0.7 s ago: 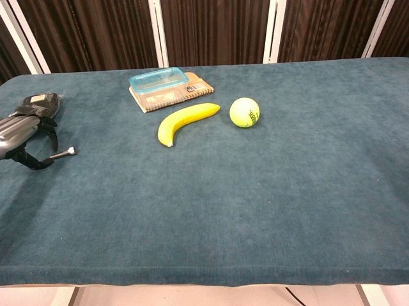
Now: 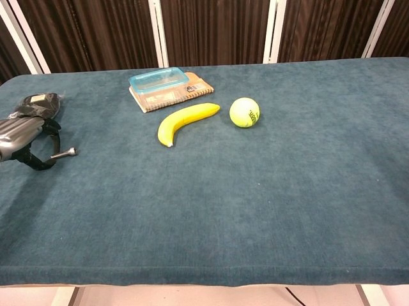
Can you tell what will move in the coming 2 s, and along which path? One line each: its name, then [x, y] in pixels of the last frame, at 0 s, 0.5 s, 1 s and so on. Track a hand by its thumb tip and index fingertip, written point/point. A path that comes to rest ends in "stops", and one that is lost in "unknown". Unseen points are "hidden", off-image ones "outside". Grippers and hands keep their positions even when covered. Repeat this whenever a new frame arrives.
silver bolt: [65, 154] [67, 150] [69, 144] [71, 140] [74, 140]
robot hand: [55, 160]/[56, 154] [57, 154]/[57, 148] [61, 144]/[61, 138] [67, 139]/[66, 133] [70, 137]/[70, 131]

